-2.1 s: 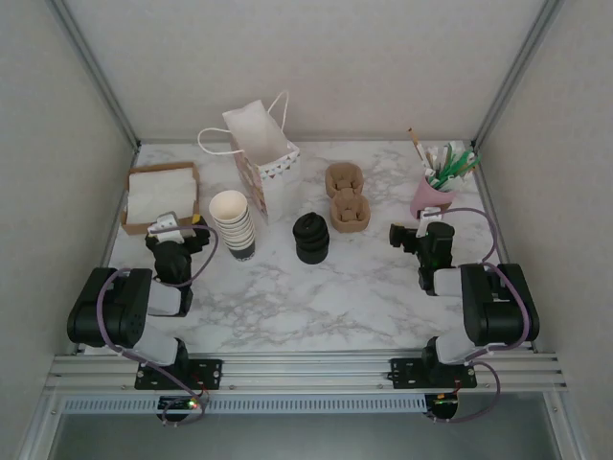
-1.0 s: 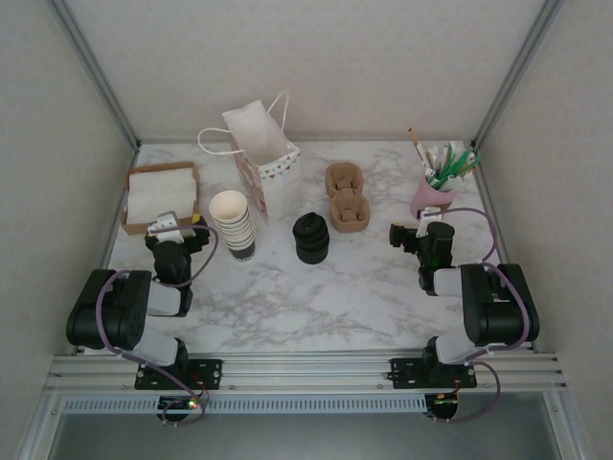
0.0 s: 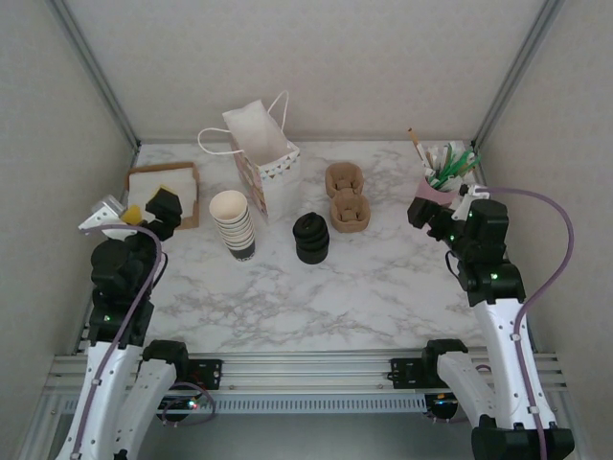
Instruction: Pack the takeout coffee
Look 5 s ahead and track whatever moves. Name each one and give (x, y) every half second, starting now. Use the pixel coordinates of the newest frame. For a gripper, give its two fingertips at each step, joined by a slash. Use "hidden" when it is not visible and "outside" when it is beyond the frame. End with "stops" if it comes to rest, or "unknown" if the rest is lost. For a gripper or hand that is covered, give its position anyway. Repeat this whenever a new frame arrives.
single paper coffee cup: (231, 213) (231, 213) (231, 213) (231, 213) (231, 212) (230, 210) (229, 208) (227, 193) (241, 196) (269, 238) (288, 276)
robot's left gripper: (137, 205)/(163, 186) (175, 199)/(200, 182) (220, 200)/(251, 194) (232, 211)/(249, 211) (240, 206)/(248, 206) (244, 206)/(245, 206) (239, 198)/(239, 198) (231, 176)/(231, 176) (237, 174)/(237, 174) (279, 225)/(279, 225) (296, 266)/(296, 266)
robot's right gripper: (417, 202)/(450, 214) (408, 219)/(437, 237) (395, 222)/(420, 238) (393, 226)/(418, 241) (393, 231)/(418, 245) stops

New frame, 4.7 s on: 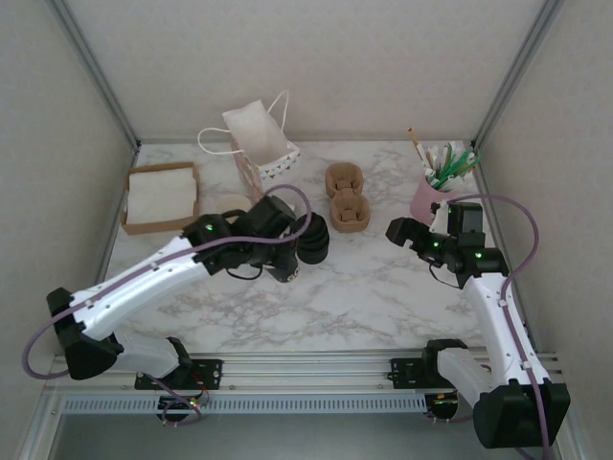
single paper coffee cup: (281, 263) (293, 285) (303, 287) stops
robot's left gripper: (289, 249)/(289, 249) (304, 274)/(305, 274) (317, 279)/(318, 279) (311, 267)/(338, 275) (272, 233)/(307, 229) (245, 262)/(272, 250) (235, 277)/(256, 260) (231, 278)/(250, 260) stops
robot's right gripper: (390, 231)/(415, 245) (389, 231)/(414, 246) (389, 234)/(415, 249) (389, 236)/(415, 252) (390, 235)/(420, 250) (354, 230)/(390, 233) (327, 216)/(361, 213) (293, 218)/(321, 205) (292, 219)/(318, 205) (292, 223)/(318, 208) (294, 226)/(319, 211)

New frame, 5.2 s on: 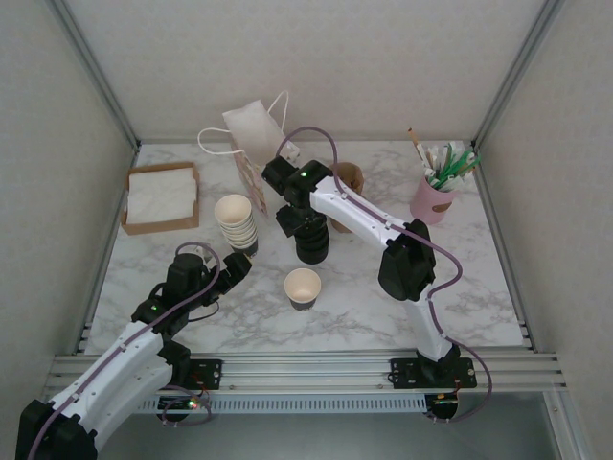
robot's left gripper: (227, 279)/(247, 261) (227, 279)/(247, 261) (227, 279)/(247, 261) (227, 280)/(246, 262) (228, 280)/(247, 263) (245, 274)/(254, 266) (265, 267)/(274, 260) (282, 255)/(289, 250) (289, 253)/(297, 248) (291, 250)/(301, 246) (302, 248)/(314, 247)

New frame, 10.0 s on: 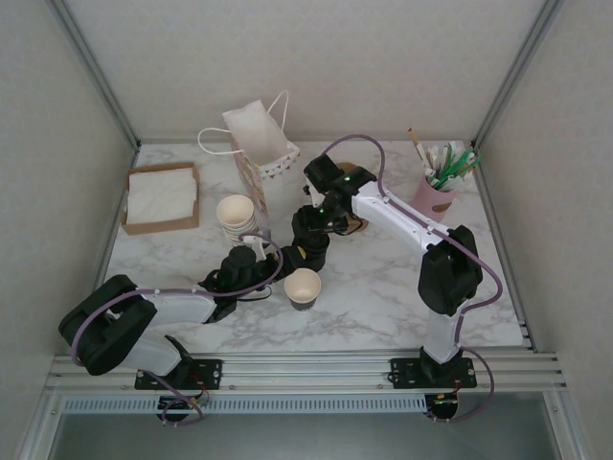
single black cup lid: (313, 235) (313, 235) (312, 236) (314, 237) (328, 240) (316, 262) (306, 281) (305, 283) stops
robot's left gripper: (292, 258)/(303, 252) (292, 256)/(303, 249) (290, 256)/(299, 249) (286, 257)/(297, 249) (274, 247)/(290, 237) (249, 245)/(271, 233) (237, 245)/(259, 232) (235, 248)/(257, 235) stops
robot's right gripper: (301, 233)/(324, 231) (301, 234)/(323, 232) (301, 233)/(323, 231) (303, 232)/(325, 230) (315, 233)/(337, 231) (304, 263)/(325, 252) (295, 281)/(315, 266) (293, 283)/(313, 267) (291, 284)/(311, 268) stops

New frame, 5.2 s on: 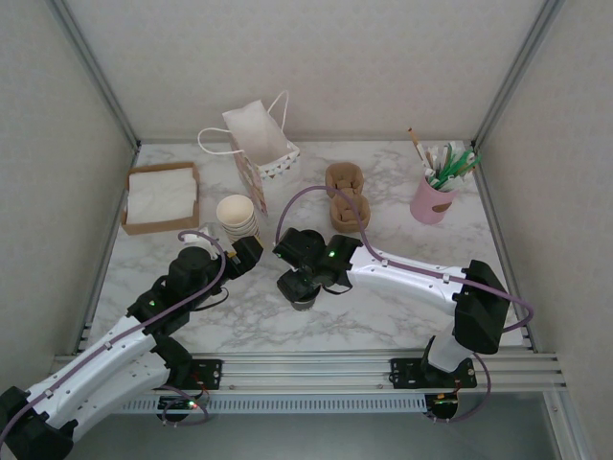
robot's left gripper: (235, 253)/(257, 239) (235, 253)/(257, 240) (235, 254)/(257, 240) (235, 254)/(257, 241) (241, 261)/(259, 249) (256, 278)/(262, 274) (280, 294)/(284, 291) (282, 292)/(287, 289) (280, 293)/(287, 288) (281, 299)/(288, 294) (284, 302)/(292, 297)

